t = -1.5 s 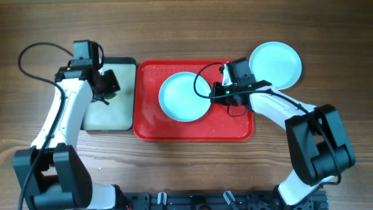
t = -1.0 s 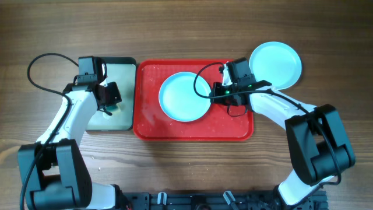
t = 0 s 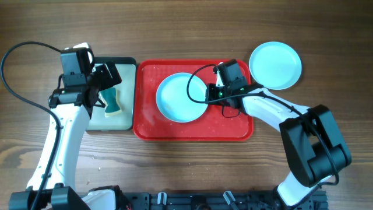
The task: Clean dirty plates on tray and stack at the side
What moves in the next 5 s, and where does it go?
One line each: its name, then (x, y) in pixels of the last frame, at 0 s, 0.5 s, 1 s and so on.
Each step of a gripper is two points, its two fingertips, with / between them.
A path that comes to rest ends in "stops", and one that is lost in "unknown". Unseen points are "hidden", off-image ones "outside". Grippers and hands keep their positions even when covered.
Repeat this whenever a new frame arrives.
light blue plate: (182, 97) (177, 88) (172, 80) (167, 71) (125, 76) (109, 64) (104, 64) (106, 61) (107, 61) (108, 62) (110, 66)
robot's left gripper: (85, 78)/(113, 68) (85, 78)/(113, 68) (85, 78)/(113, 68) (68, 72)/(97, 60) (41, 76)/(69, 58) (45, 84)/(73, 66) stops
robot's right gripper: (207, 95)/(207, 95) (214, 75)/(214, 75) (200, 72)/(200, 72) (193, 67)/(193, 67) (153, 71)/(153, 71) (130, 51)/(130, 51) (116, 53)/(116, 52) (113, 51)/(113, 51) (113, 51)/(113, 51) (114, 53)/(114, 53) (121, 54)/(121, 54)

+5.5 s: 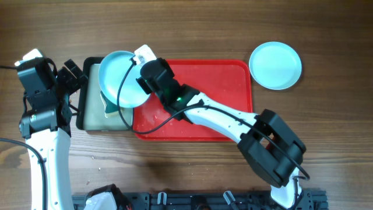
light blue plate: (125, 79) (167, 77) (245, 58) (287, 58) (273, 62) (275, 65) stops
robot's right gripper: (145, 62)/(145, 61) (183, 62)/(183, 62) (272, 57)/(272, 57) (315, 67)/(315, 67) (296, 72)/(297, 73) (280, 68)/(299, 77) (255, 69)/(279, 70) (255, 70)/(279, 70) (272, 44)/(303, 41) (292, 60)/(333, 54) (291, 82)/(336, 73)

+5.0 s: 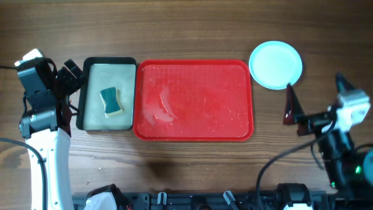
robot's left gripper: (45, 84)/(73, 66) (45, 84)/(73, 66) (45, 84)/(73, 66) (45, 84)/(73, 66) (51, 82)/(81, 65) (49, 101)/(86, 87) (53, 149)/(91, 139) (59, 113)/(90, 108) (76, 103)/(104, 102) (86, 105)/(111, 102) (95, 114)/(120, 107)
robot's right gripper: (290, 84)/(336, 73) (270, 105)/(309, 96) (258, 111)/(288, 104) stops

